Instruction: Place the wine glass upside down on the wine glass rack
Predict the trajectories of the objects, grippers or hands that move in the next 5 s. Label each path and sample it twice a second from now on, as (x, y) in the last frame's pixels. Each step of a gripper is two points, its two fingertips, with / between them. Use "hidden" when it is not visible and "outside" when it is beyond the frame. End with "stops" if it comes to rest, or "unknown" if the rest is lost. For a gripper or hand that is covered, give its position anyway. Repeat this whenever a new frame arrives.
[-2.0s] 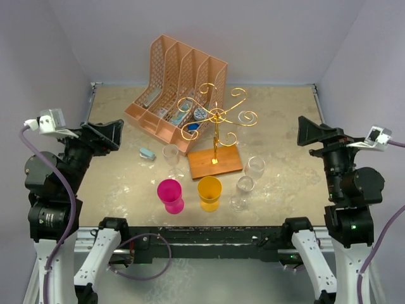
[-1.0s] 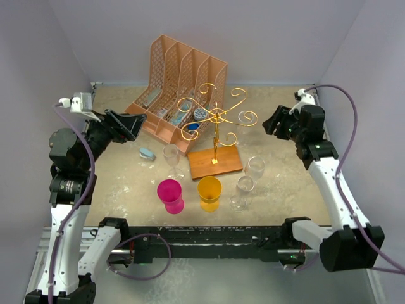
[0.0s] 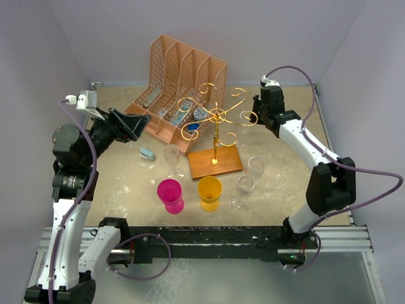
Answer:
clear wine glass: (244, 128) (263, 114) (281, 100) (278, 85) (267, 78) (245, 81) (235, 84) (234, 86) (233, 87) (233, 90) (235, 92)
robot's left gripper: (136, 115)/(149, 116) (135, 113)/(147, 114) (137, 107)/(148, 104) (160, 90)/(163, 86) (211, 87)/(211, 84) (225, 79)/(227, 78) (223, 73)/(223, 73) (222, 71)/(222, 71) (223, 72)/(224, 73) (224, 75)/(225, 77) (226, 76)/(228, 81)
robot's right gripper: (252, 117)/(254, 117) (265, 111)/(266, 112) (300, 106)/(301, 107) (310, 92)/(311, 92) (293, 87)/(293, 87) (272, 84)/(272, 84) (261, 88)/(261, 88) (256, 91)/(256, 90) (255, 95)/(254, 95) (256, 99)/(256, 99) (258, 100)/(257, 100)

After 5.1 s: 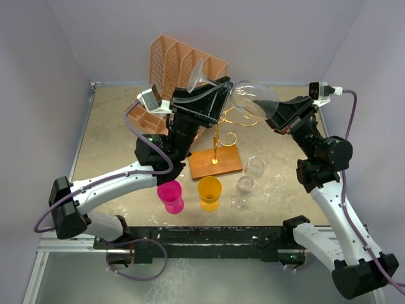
clear wine glass: (235, 92) (237, 89) (238, 88) (240, 89) (197, 78) (149, 106) (157, 106) (168, 114) (170, 122) (175, 125) (183, 125)
robot's left gripper: (227, 77)/(229, 82) (230, 80)/(231, 81) (232, 77)/(233, 77) (234, 77)/(235, 77) (197, 66)/(198, 66) (146, 95)/(148, 95) (152, 100)/(154, 100) (169, 105)/(170, 105) (167, 110)/(169, 110) (174, 118)/(175, 119) (185, 121)/(186, 122)
robot's right gripper: (258, 100)/(257, 100) (257, 98)/(256, 99) (256, 98)/(256, 98) (257, 100)/(253, 101) (263, 111)/(259, 109) (274, 106)/(276, 104) (277, 105)/(280, 105) (279, 106)/(283, 106) (281, 107)/(285, 106) stops

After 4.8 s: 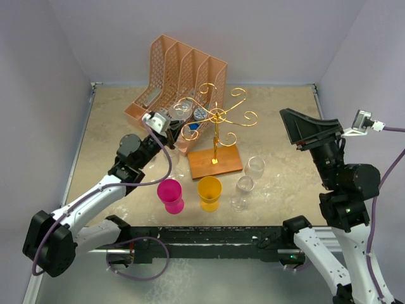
clear wine glass: (181, 127) (186, 122) (189, 120) (189, 119) (184, 118) (181, 121) stops
robot's left gripper: (183, 121)/(184, 122) (190, 116)/(191, 117) (192, 114)/(193, 115) (194, 117)/(195, 118) (186, 112)/(187, 113) (180, 115)/(183, 116) (177, 115)/(182, 118) (158, 122)/(167, 124) (156, 147)/(168, 145) (161, 155)/(165, 154) (154, 155)/(156, 155)
robot's right gripper: (282, 108)/(286, 107) (281, 108)/(285, 108) (281, 108)/(285, 108) (280, 109)/(284, 108) (279, 109)/(283, 109) (279, 112)/(282, 112) (277, 114)/(281, 115) (274, 118)/(281, 122) (277, 125)/(286, 130) (278, 124)/(287, 128) (278, 118)/(287, 123)

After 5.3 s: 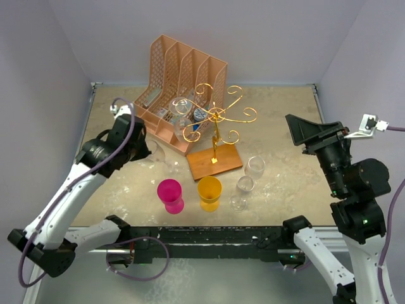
clear champagne flute: (159, 156) (127, 118) (161, 75) (204, 49) (223, 50) (228, 53) (227, 57) (234, 63) (252, 66) (312, 76) (303, 85)
robot's left gripper: (145, 149)/(146, 149) (105, 122)/(106, 121) (130, 76)/(131, 76) (168, 55)/(169, 55) (190, 61)/(190, 61) (192, 62)/(192, 62) (188, 67)/(188, 67) (193, 75)/(193, 74) (181, 86)/(183, 81) (173, 98)/(179, 95) (185, 104)/(191, 102)
robot's right gripper: (288, 113)/(296, 117) (280, 116)/(289, 115) (272, 100)/(273, 97) (269, 78)/(264, 83) (247, 66)/(241, 71) (244, 45)/(236, 50) (243, 45)/(237, 49) (231, 51)/(229, 52) (258, 49)/(256, 50) (312, 61)/(315, 62) (306, 94)/(312, 95)

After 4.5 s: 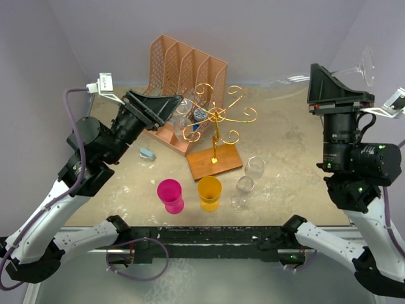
clear wine glass: (182, 121) (182, 121) (182, 121) (182, 121) (182, 121) (182, 121) (182, 121) (183, 120) (187, 120) (190, 121) (192, 122)
clear champagne flute: (316, 77) (302, 85) (287, 93) (272, 101) (257, 107) (251, 114) (248, 120) (244, 125) (240, 129) (242, 135) (244, 138)
gold wine glass rack with wooden base: (215, 135) (215, 135) (215, 135) (215, 135) (215, 135) (215, 135) (215, 135) (215, 137) (216, 141) (217, 143) (217, 144)
robot's left gripper: (174, 99)/(180, 96) (185, 104)/(192, 102) (191, 105)/(198, 103) (194, 105)/(200, 103) (196, 105)/(203, 102) (195, 105)/(202, 102) (191, 107)/(199, 104) (190, 106)/(198, 103) (190, 107)/(197, 103) (198, 111)/(206, 109) (206, 117)/(214, 119)
robot's right gripper: (314, 63)/(317, 64) (304, 94)/(309, 95) (287, 87)/(292, 86) (268, 89)/(272, 86) (253, 102)/(254, 98) (249, 106)/(251, 103) (241, 118)/(242, 115) (240, 121)/(241, 117) (234, 124)/(235, 121) (236, 131)/(237, 128) (236, 136)/(237, 132)

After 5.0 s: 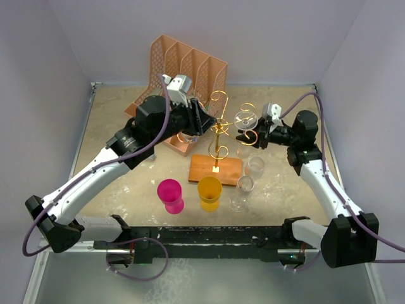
clear wine glass: (192, 122) (192, 121) (191, 121) (190, 121) (188, 121) (184, 121) (182, 121) stops
clear champagne flute: (244, 138) (244, 142) (244, 145) (243, 147) (241, 149) (242, 146) (247, 137) (245, 134) stops
gold wine glass rack with wooden base: (217, 144) (217, 145) (218, 146) (218, 146) (218, 146) (215, 143) (214, 141) stops
robot's left gripper: (207, 117)/(215, 120) (212, 118)/(221, 122) (213, 119)/(220, 121) (218, 122)/(220, 122) (219, 120)/(220, 121) (214, 115)/(215, 115) (212, 114)/(214, 114) (211, 111)/(215, 112) (212, 107)/(219, 109) (207, 104)/(219, 107) (193, 102)/(205, 104)
robot's right gripper: (236, 136)/(237, 132) (237, 138)/(238, 134) (236, 140)/(237, 136) (235, 143)/(236, 139) (234, 143)/(236, 140) (234, 144)/(235, 140) (240, 131)/(242, 127) (239, 129)/(242, 125) (241, 125)/(244, 123) (243, 124)/(248, 120) (253, 127)/(260, 124)

